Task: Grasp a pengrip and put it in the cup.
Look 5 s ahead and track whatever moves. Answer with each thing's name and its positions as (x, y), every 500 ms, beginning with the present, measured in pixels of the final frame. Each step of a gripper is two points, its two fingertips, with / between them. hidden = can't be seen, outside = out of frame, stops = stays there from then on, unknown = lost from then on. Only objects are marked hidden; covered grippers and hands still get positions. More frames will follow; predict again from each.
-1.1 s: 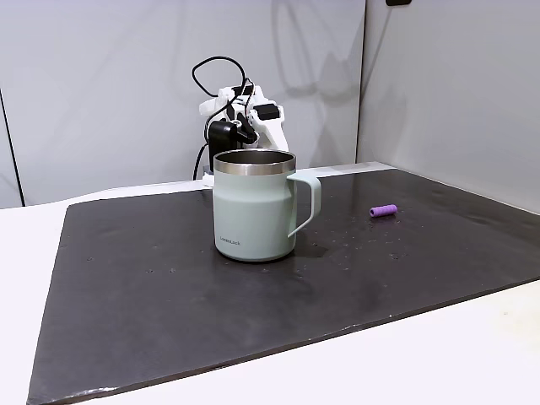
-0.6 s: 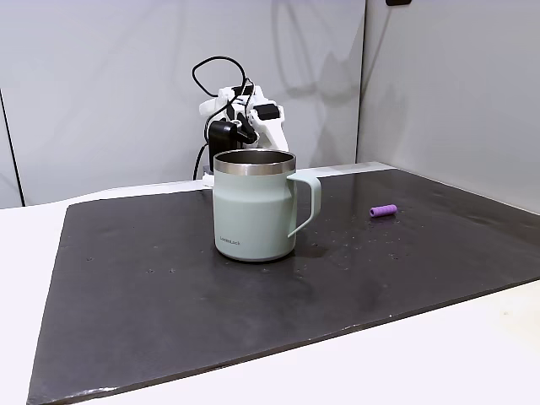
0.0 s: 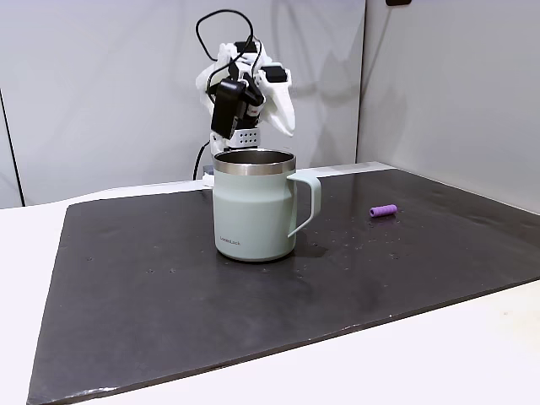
purple pen grip: (383, 211) (383, 211) (383, 211) (383, 211) (383, 211) (382, 211) (378, 200) (369, 151) (360, 103) (303, 103) hidden
white robot gripper: (293, 131)/(290, 136) (326, 86)/(316, 104) (361, 127)/(347, 136) (388, 185)/(367, 181) (392, 208)/(371, 201) (392, 216)/(376, 210) (381, 201)/(375, 198) (373, 152)/(366, 150) (364, 104)/(357, 102) (286, 100)/(286, 104) (238, 89)/(247, 109)

